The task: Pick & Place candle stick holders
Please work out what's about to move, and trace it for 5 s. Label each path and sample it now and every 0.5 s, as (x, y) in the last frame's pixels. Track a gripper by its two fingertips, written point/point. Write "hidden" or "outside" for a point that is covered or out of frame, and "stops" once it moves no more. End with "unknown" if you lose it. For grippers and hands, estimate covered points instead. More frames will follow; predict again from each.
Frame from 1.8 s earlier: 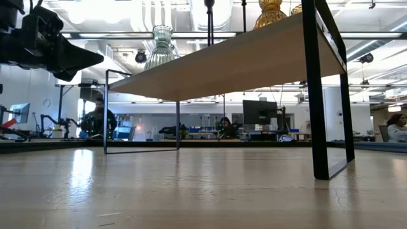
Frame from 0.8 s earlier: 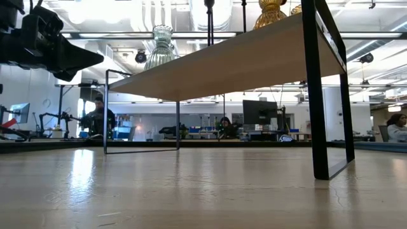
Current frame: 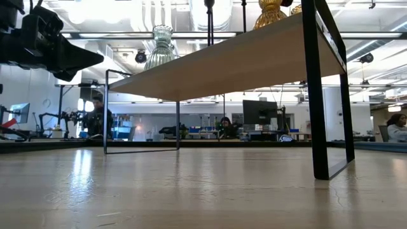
amber ribbed glass candlestick holder: (271, 15) (272, 17) (270, 22) (266, 27) (264, 29) stops
robot's right gripper: outside outside (261, 2)/(261, 2) (258, 6)/(258, 6) (256, 10)/(256, 10) (253, 12)/(253, 12) (254, 11)/(254, 11) outside outside outside outside

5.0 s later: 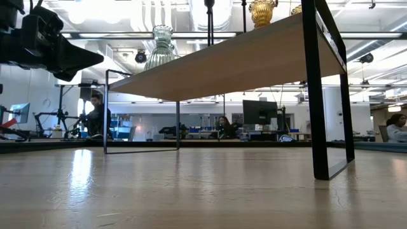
amber ribbed glass candlestick holder: hidden hidden hidden hidden hidden hidden (230, 4) (221, 13) (221, 20) (216, 24) (218, 25)
robot's right gripper: outside outside outside outside outside outside outside outside outside (221, 3)/(221, 4) (221, 5)/(222, 7)

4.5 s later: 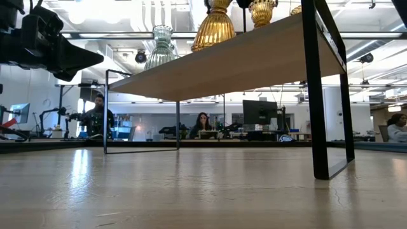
robot's right gripper: (221, 3)/(221, 4) (221, 5)/(222, 7) (218, 6)/(223, 13) (217, 9)/(223, 16) (218, 9)/(223, 16) outside/(221, 7) outside outside outside outside outside

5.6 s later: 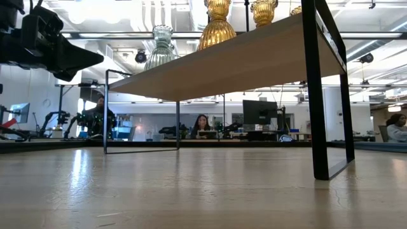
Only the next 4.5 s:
robot's right gripper: outside outside outside (359, 3)/(359, 3) (340, 19)/(340, 19) (329, 34)/(329, 34) (322, 49)/(322, 49) (319, 69)/(319, 69) (318, 81)/(318, 81) (318, 81)/(318, 81)

